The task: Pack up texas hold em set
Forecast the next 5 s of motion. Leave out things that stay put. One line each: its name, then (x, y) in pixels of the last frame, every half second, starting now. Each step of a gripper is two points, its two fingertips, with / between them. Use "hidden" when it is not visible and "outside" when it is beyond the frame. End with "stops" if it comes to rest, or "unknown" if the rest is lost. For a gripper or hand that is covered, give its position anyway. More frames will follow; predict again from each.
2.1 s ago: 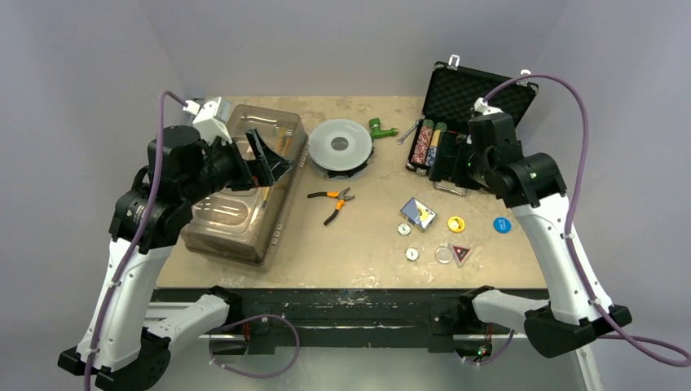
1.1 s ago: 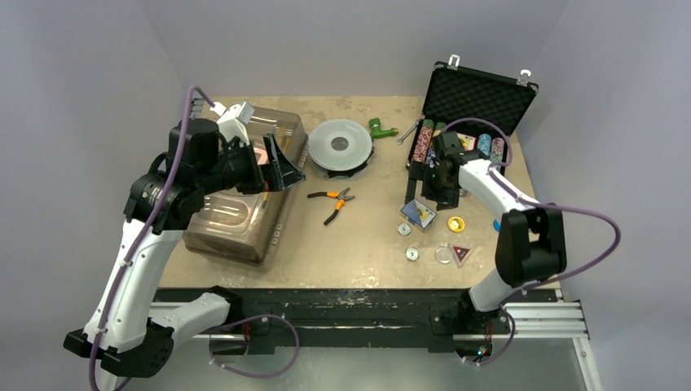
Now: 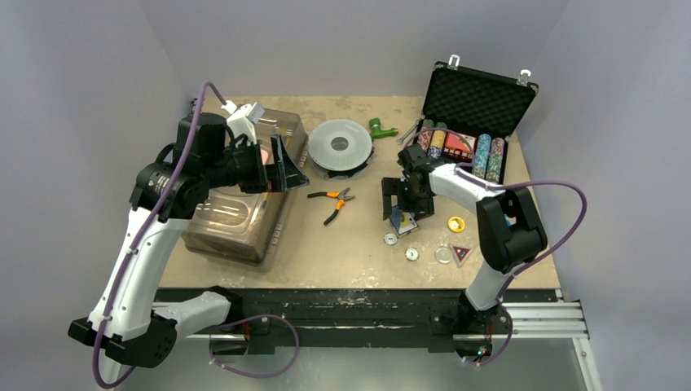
blue card deck box: (403, 221) (402, 221) (402, 221) (402, 222) (403, 220) (410, 204) (423, 189) hidden (456, 159) stops
robot's left gripper: (281, 182)/(308, 180) (281, 182)/(308, 181) (282, 182)/(309, 181) (282, 181)/(309, 180) (282, 181)/(309, 181) (282, 182)/(308, 181) (283, 185)/(310, 186) (286, 198)/(312, 206) (283, 199)/(311, 211) (278, 197)/(307, 210) (279, 193)/(308, 207)
robot's right gripper: (383, 218)/(411, 219) (386, 216)/(414, 213) (385, 218)/(410, 212) (387, 222)/(409, 216) (390, 223)/(408, 219) (398, 203)/(416, 198) (433, 183)/(449, 173) (468, 169)/(484, 157) (449, 160)/(459, 146) (454, 165)/(463, 151) (451, 166)/(459, 152)

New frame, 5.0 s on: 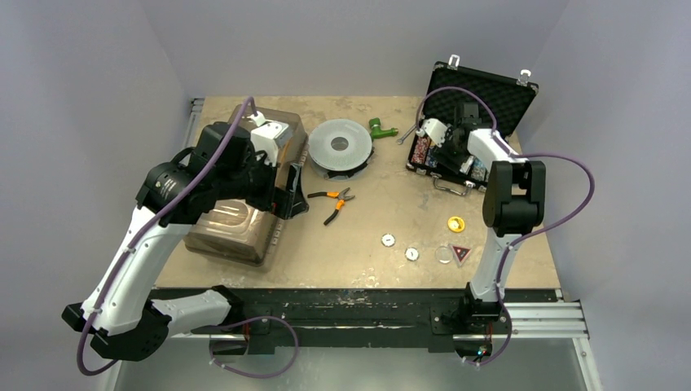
robot's left gripper: (279, 193)/(308, 207) (277, 192)/(306, 207) (276, 192)/(306, 206) (282, 188)/(311, 203) (283, 189)/(312, 204) (283, 189)/(311, 204) (283, 189)/(312, 203) (280, 182)/(310, 195) stops
robot's right gripper: (451, 166)/(459, 152) (453, 169)/(460, 154) (453, 171)/(465, 146) (449, 135)/(478, 132) (449, 146)/(459, 151) (454, 146)/(458, 148) (451, 156)/(456, 158) (455, 142)/(483, 154) (445, 212)/(471, 227) (442, 219)/(461, 231) (444, 220)/(461, 230)

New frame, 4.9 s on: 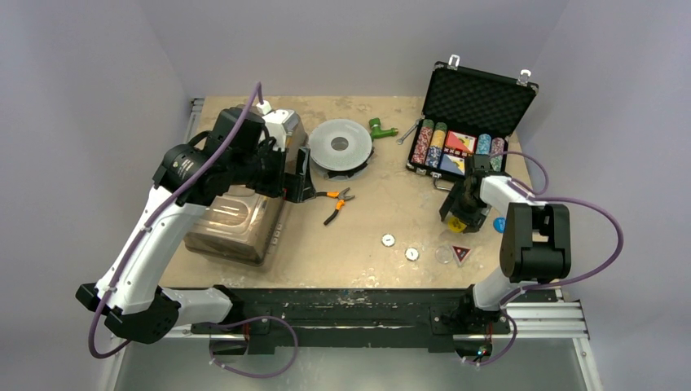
yellow round button: (457, 224) (457, 224) (457, 224) (456, 223) (456, 214) (456, 171) (454, 144) stops
robot's right gripper: (443, 220)/(461, 230) (446, 221)/(461, 230) (446, 222)/(462, 230) (448, 222)/(460, 228) (448, 216)/(460, 222) (450, 165)/(460, 171) (447, 142)/(457, 148) (451, 135)/(460, 141) (448, 135)/(460, 142) (446, 134)/(465, 145) (460, 136)/(486, 151)

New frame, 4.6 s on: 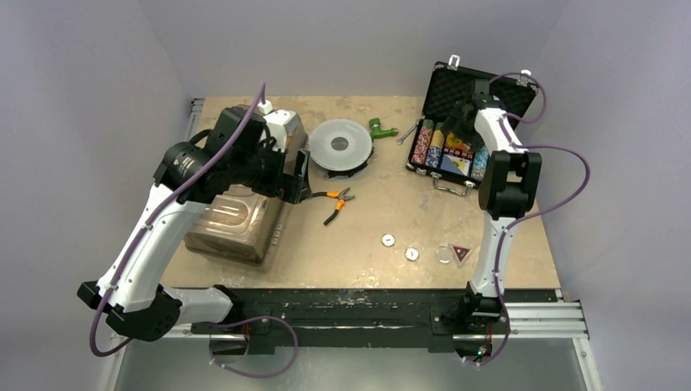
blue round button: hidden hidden (502, 225) (502, 225) (502, 225) (501, 224) (499, 222) (491, 217) (470, 208) (457, 205) (457, 205)
robot's left gripper: (279, 184)/(311, 195) (284, 186)/(315, 197) (289, 192)/(318, 203) stops
robot's right gripper: (447, 135)/(468, 148) (470, 152)/(494, 169) (501, 217)/(517, 244) (493, 216)/(511, 239) (492, 213)/(509, 230) (491, 211)/(507, 228) (494, 214)/(504, 225) (492, 213)/(501, 222) (458, 201)/(468, 208) (448, 200)/(462, 208) (448, 201)/(462, 209)

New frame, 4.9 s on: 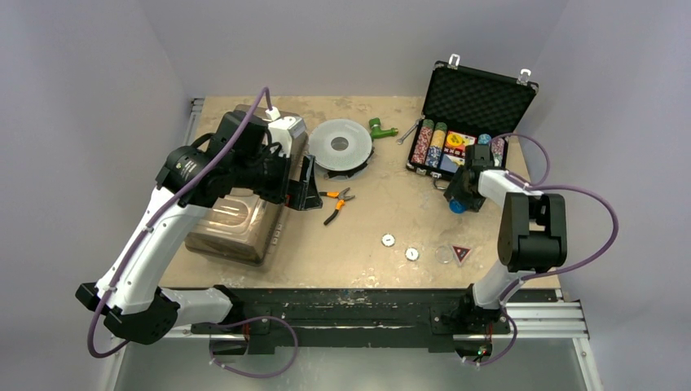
blue round button: (457, 205) (457, 206) (455, 210) (453, 204) (452, 169) (452, 146) (455, 140) stops
robot's right gripper: (448, 201)/(462, 208) (450, 202)/(462, 208) (448, 205)/(459, 210) (446, 210)/(457, 216) (446, 159)/(456, 166) (447, 137)/(457, 144) (453, 135)/(462, 141) (452, 134)/(461, 141) (450, 129)/(463, 139) (453, 137)/(471, 150) (451, 191)/(478, 207)

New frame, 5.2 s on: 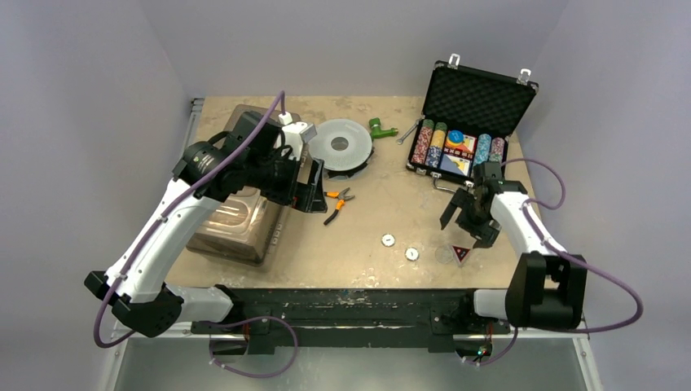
red and black triangular button: (461, 254) (461, 254) (461, 254) (461, 254) (461, 254) (461, 245) (468, 211) (467, 174) (462, 159) (458, 163) (455, 164)
robot's right gripper: (443, 227)/(470, 244) (443, 241)/(468, 260) (444, 242)/(464, 260) (446, 244)/(465, 260) (448, 245)/(462, 257) (449, 240)/(463, 251) (457, 206)/(473, 216) (458, 161)/(475, 167) (450, 156)/(466, 158) (447, 163)/(463, 164) (442, 165)/(458, 165)

